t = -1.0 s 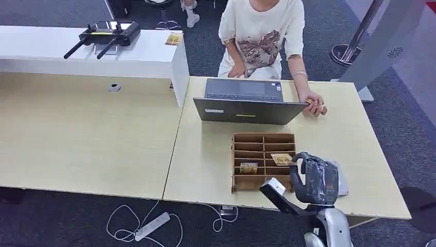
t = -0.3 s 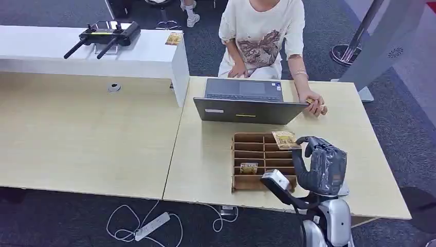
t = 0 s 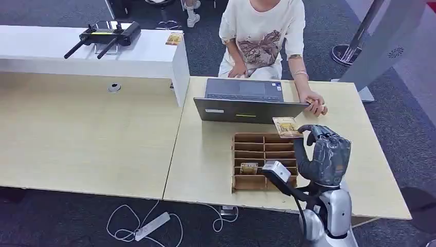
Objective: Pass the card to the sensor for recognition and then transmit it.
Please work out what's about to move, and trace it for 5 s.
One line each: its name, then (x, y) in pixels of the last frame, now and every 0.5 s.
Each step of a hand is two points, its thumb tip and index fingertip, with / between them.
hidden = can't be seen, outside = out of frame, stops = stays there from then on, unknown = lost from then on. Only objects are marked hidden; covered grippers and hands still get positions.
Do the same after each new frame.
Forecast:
yellow printed card: (287, 127) (286, 99) (284, 77) (286, 60) (288, 54) (291, 54) (293, 55) (293, 60) (296, 65) hidden (325, 98)
yellow printed card: (314, 104) hidden hidden hidden hidden hidden (303, 98) hidden hidden (310, 98) (311, 98)
robot hand: (298, 136)/(299, 130) (296, 108)/(298, 102) (295, 84)/(297, 78) (296, 65)/(297, 59) (298, 58)/(300, 53) (300, 58)/(303, 53) (301, 59)/(303, 53) (300, 62)/(302, 56) (300, 66)/(304, 47) (300, 66)/(310, 32) (297, 63)/(322, 26)
human hand on the left: (246, 76)/(238, 78) (246, 76)/(238, 78) (247, 76)/(238, 78) (247, 76)/(238, 78) (247, 76)/(239, 78) (247, 75)/(239, 77) (247, 75)/(239, 77) (247, 75)/(239, 77) (247, 73)/(241, 76) (253, 73)/(250, 79) (257, 75)/(254, 84)
human hand on the right: (309, 102)/(307, 109) (308, 102)/(307, 109) (308, 102)/(307, 109) (308, 102)/(306, 109) (305, 100)/(304, 107) (302, 98)/(302, 104) (294, 89)/(296, 96) (290, 71)/(292, 79) (294, 64)/(295, 72) (303, 85)/(305, 94) (311, 97)/(312, 108)

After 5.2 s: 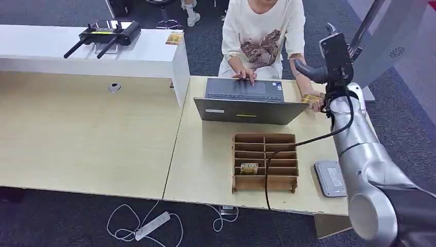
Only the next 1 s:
robot hand: (296, 61)/(328, 25) (323, 66)/(348, 41) (351, 81)/(371, 59)

